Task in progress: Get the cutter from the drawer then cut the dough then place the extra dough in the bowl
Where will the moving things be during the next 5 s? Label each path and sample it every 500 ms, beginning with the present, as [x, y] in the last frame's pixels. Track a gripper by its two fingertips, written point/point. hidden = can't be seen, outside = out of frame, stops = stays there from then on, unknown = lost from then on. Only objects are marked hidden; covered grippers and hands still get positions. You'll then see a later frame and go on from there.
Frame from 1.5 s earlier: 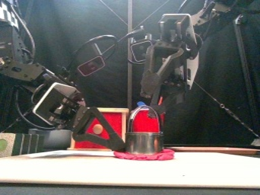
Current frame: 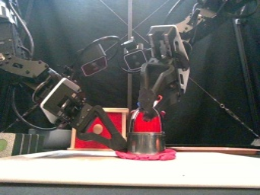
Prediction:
metal round cutter with handle: [146, 136] [147, 136] [147, 136] [148, 134] [154, 126] [178, 119] [197, 119] [207, 130] [214, 138] stops
pink dough: [146, 155] [146, 155] [147, 155] [147, 155] [146, 154] [144, 154] [142, 154] [142, 153] [139, 152] [128, 154] [128, 154]
robot's left gripper: [116, 142]/[115, 142] [115, 146]/[115, 146] [115, 146]/[115, 146] [115, 146]/[115, 146] [115, 147]/[115, 147] [114, 146]/[115, 147] [111, 143]/[112, 142] [113, 144]/[113, 143] [118, 125]/[120, 121] [111, 113]/[111, 108] [127, 114]/[123, 116]
robot's right gripper: [142, 97]/[149, 114] [137, 100]/[145, 116] [139, 106]/[145, 117] [143, 107]/[148, 115] [138, 95]/[142, 104] [159, 88]/[162, 97] [207, 103]/[208, 111] [202, 98]/[203, 116] [163, 75]/[165, 95] [157, 75]/[159, 95] [160, 77]/[162, 97]

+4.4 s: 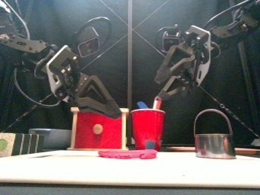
pink dough: [128, 154] [128, 154] [128, 154] [128, 154] [137, 144] [132, 114] [88, 75] [59, 106] hidden hidden hidden
robot's left gripper: [111, 113]/[112, 108] [123, 112]/[119, 112] [131, 132]/[125, 135] [126, 144]/[121, 146] [125, 147]/[121, 148] [135, 63]/[133, 58] [80, 65]/[81, 61] [52, 104]/[55, 102] [53, 116]/[56, 114] [60, 105]/[68, 99] [77, 53]/[76, 45]
robot's right gripper: [158, 75]/[160, 95] [158, 75]/[160, 95] [163, 72]/[164, 92] [165, 74]/[166, 94] [164, 74]/[166, 94] [163, 72]/[165, 92] [166, 65]/[167, 86] [166, 66]/[167, 86] [166, 66]/[167, 86] [164, 65]/[166, 85] [164, 66]/[165, 86]

